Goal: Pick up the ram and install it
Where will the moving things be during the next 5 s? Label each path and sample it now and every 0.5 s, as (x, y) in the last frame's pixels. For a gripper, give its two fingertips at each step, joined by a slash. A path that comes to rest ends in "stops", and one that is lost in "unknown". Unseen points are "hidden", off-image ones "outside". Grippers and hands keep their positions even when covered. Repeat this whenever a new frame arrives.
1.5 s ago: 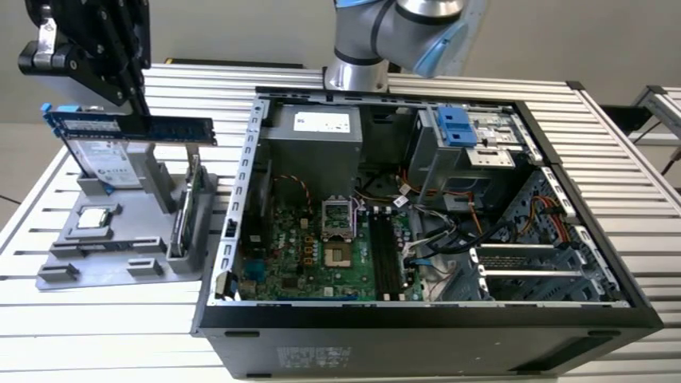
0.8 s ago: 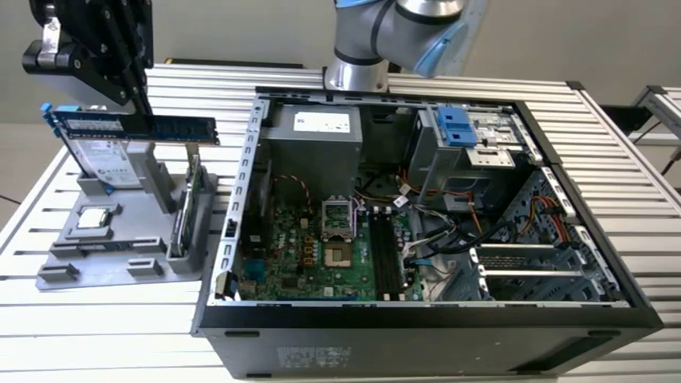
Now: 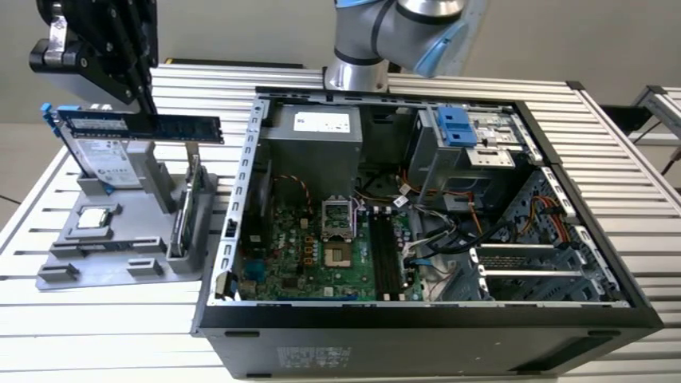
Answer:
RAM stick: (142, 127) (146, 126) (150, 126) (155, 125) (163, 125) (171, 124) (178, 124) (184, 123) (189, 122) (196, 122) (201, 121)
gripper: (145, 128)/(145, 128) (147, 128)/(147, 128) (151, 127)/(151, 127) (158, 127)/(158, 127) (169, 127)/(169, 127) (174, 126)/(174, 126) (180, 126)/(180, 126) (187, 126)/(187, 126) (193, 125)/(193, 125) (199, 125)/(199, 125) (204, 124)/(204, 124)

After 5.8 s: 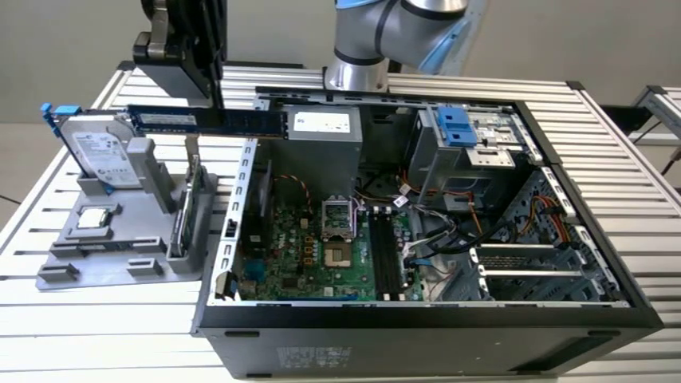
RAM stick: (209, 121) (215, 121) (222, 121) (232, 121) (242, 120) (252, 119) (261, 119) (270, 119) (278, 118) (287, 118) (293, 117)
gripper: (211, 124)/(211, 124) (216, 123)/(216, 123) (225, 123)/(225, 123) (236, 123)/(236, 123) (245, 122)/(245, 122) (254, 122)/(254, 122) (262, 122)/(262, 122) (270, 121)/(270, 121) (280, 121)/(280, 121) (288, 121)/(288, 121) (296, 120)/(296, 120)

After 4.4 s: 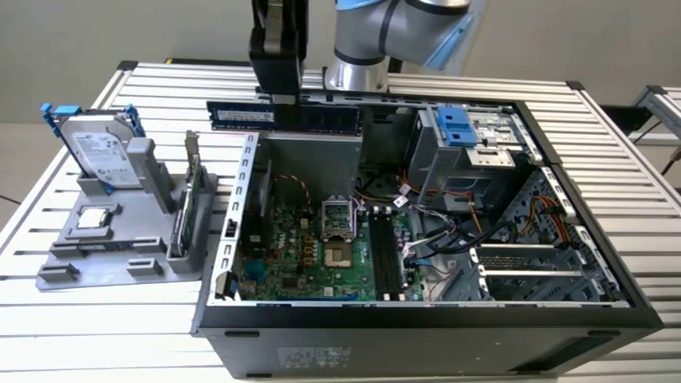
RAM stick: (285, 118) (292, 117) (299, 117) (306, 116) (313, 116) (319, 116) (325, 116) (331, 115) (337, 115) (343, 115) (349, 115)
gripper: (287, 121)/(287, 121) (294, 120)/(294, 120) (301, 120)/(301, 120) (308, 120)/(308, 120) (314, 119)/(314, 119) (320, 119)/(320, 119) (326, 118)/(326, 118) (331, 118)/(331, 118) (337, 118)/(337, 118) (342, 117)/(342, 117) (348, 117)/(348, 117)

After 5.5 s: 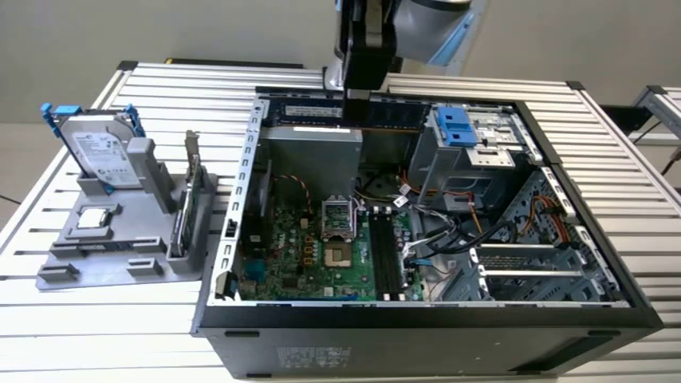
RAM stick: (354, 114) (360, 114) (367, 114) (373, 113) (380, 112) (388, 112) (396, 111) (404, 111) (412, 111) (419, 111) (427, 110)
gripper: (353, 116)/(353, 116) (359, 116)/(359, 116) (365, 116)/(365, 116) (371, 115)/(371, 115) (379, 115)/(379, 115) (389, 114)/(389, 114) (397, 114)/(397, 114) (405, 114)/(405, 114) (413, 113)/(413, 113) (421, 113)/(421, 113) (428, 113)/(428, 113)

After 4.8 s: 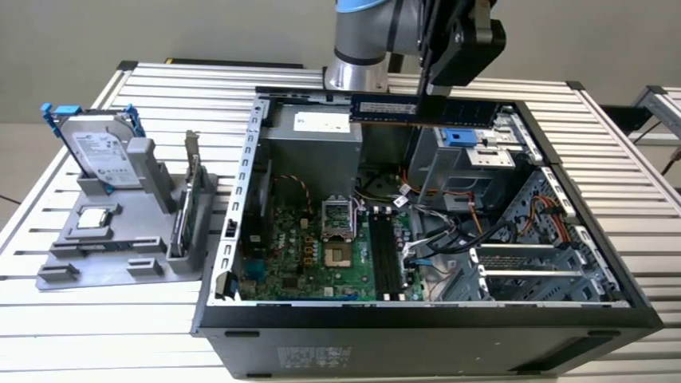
RAM stick: (424, 111) (431, 110) (438, 110) (445, 110) (448, 109) (450, 108) (453, 107) (454, 104) (455, 101) (458, 99) (461, 99)
gripper: (425, 113)/(425, 113) (433, 112)/(433, 112) (440, 112)/(440, 112) (445, 112)/(445, 112) (451, 111)/(451, 111) (455, 111)/(455, 111) (454, 111)/(454, 111) (453, 106)/(453, 106) (455, 103)/(455, 103) (458, 101)/(458, 101) (461, 100)/(461, 100)

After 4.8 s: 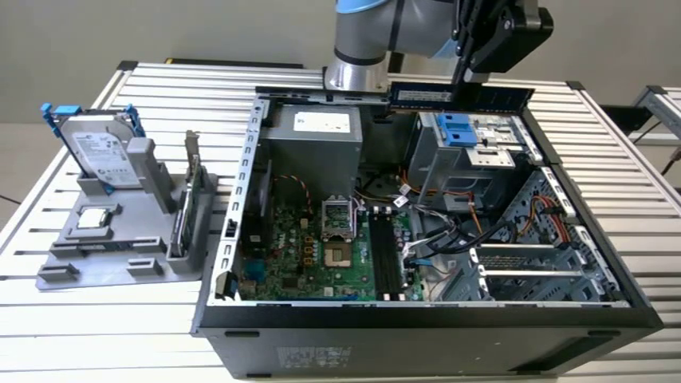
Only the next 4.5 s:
RAM stick: (461, 99) (461, 98) (462, 98) (461, 97) (460, 98) (459, 102) (458, 105) (458, 108) stops
gripper: (460, 100)/(460, 100) (462, 100)/(462, 100) (461, 99)/(461, 99) (460, 99)/(460, 99) (459, 99)/(459, 99) (457, 104)/(457, 104) (457, 108)/(457, 108) (457, 111)/(457, 111) stops

